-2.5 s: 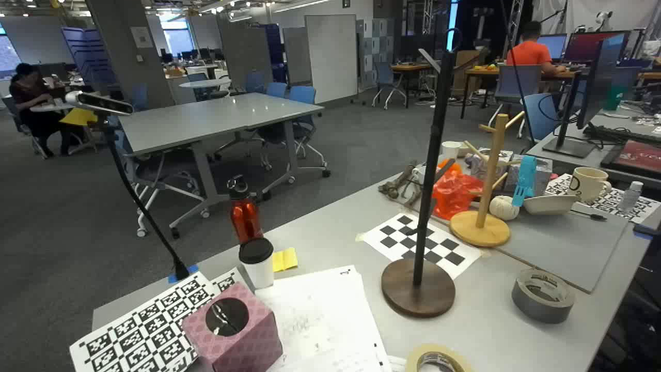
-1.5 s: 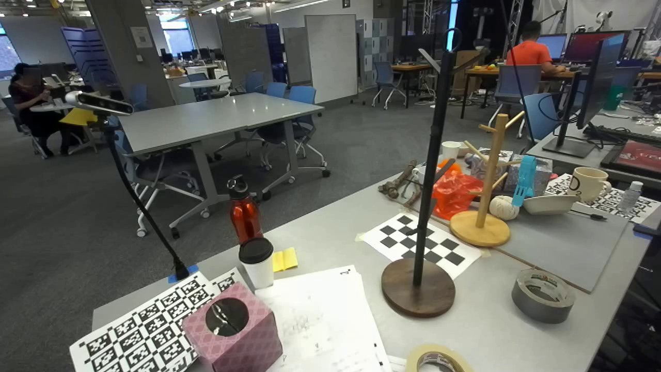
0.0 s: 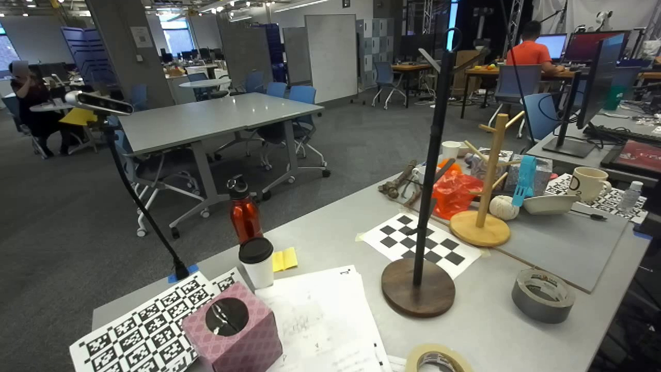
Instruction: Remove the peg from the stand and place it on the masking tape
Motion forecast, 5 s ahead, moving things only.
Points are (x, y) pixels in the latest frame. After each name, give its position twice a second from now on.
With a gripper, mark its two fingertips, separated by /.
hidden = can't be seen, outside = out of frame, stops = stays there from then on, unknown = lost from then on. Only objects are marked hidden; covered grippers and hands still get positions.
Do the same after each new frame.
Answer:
gripper: outside/(652, 229) (632, 189)/(601, 214) (605, 181)/(574, 203) stops

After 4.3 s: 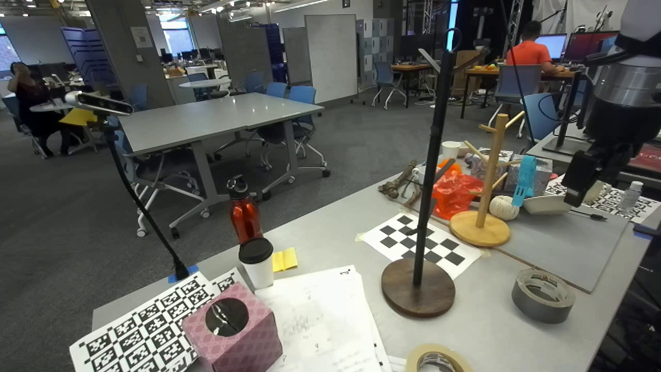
gripper: (604, 181)/(573, 202) (604, 181)/(573, 202) (604, 181)/(573, 202) (604, 181)/(573, 202) (604, 181)/(573, 202) (605, 180)/(574, 202) (605, 180)/(574, 201) (610, 179)/(578, 199) (590, 168)/(558, 185) (567, 164)/(537, 179) (555, 164)/(526, 178)

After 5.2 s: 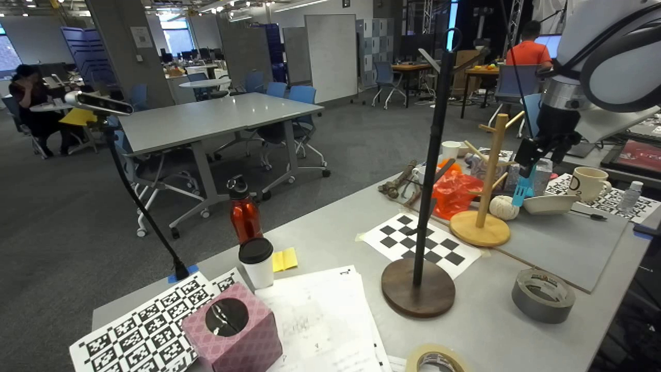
blue plastic clothes peg: (525, 181) (525, 181) (525, 181) (523, 181) (517, 181) (518, 179) (524, 177) (535, 173) (541, 167) (534, 159) (514, 145)
gripper: (555, 162)/(526, 175) (554, 156)/(525, 169) (543, 159)/(514, 171) (534, 162)/(510, 172) (526, 165)/(514, 170) (527, 162)/(514, 167) (532, 161)/(520, 167) (541, 155)/(530, 161) (546, 151)/(537, 157) (538, 143)/(530, 147) (525, 130)/(516, 134)

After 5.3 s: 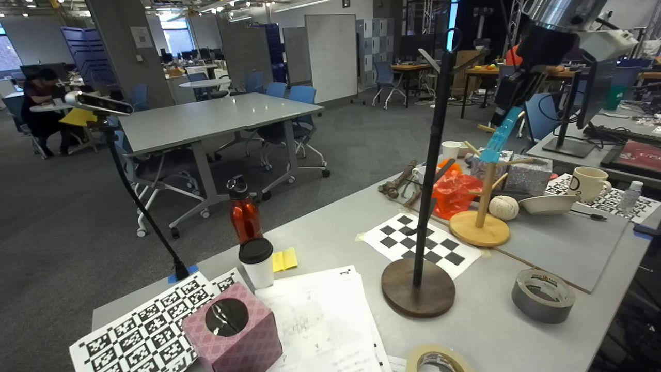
blue plastic clothes peg: (500, 136) (481, 136) (463, 135) (463, 135) (464, 137) (474, 162) (487, 187) (505, 211) (529, 237) (550, 263) (563, 278)
gripper: (506, 120)/(497, 124) (480, 118)/(471, 122) (473, 119)/(463, 123) (475, 118)/(464, 121) (474, 122)/(463, 126) (480, 145)/(470, 149) (494, 170)/(484, 175) (511, 192)/(502, 198) (530, 214)/(523, 222) (551, 240)/(545, 250) (562, 254)/(556, 265)

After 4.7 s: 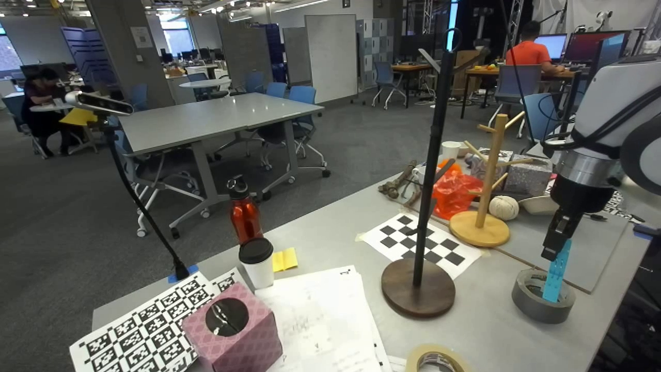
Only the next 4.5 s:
blue plastic clothes peg: (557, 272) (566, 280) (559, 277) (550, 274) (545, 276) (541, 280) stops
gripper: (554, 246)/(548, 257) (564, 255)/(558, 266) (564, 253)/(558, 262) (550, 248)/(543, 257) (553, 249)/(540, 266) (553, 244)/(537, 264) (558, 228)/(542, 248) (561, 192)/(544, 210) (583, 166)/(565, 183) (599, 169)/(582, 185)

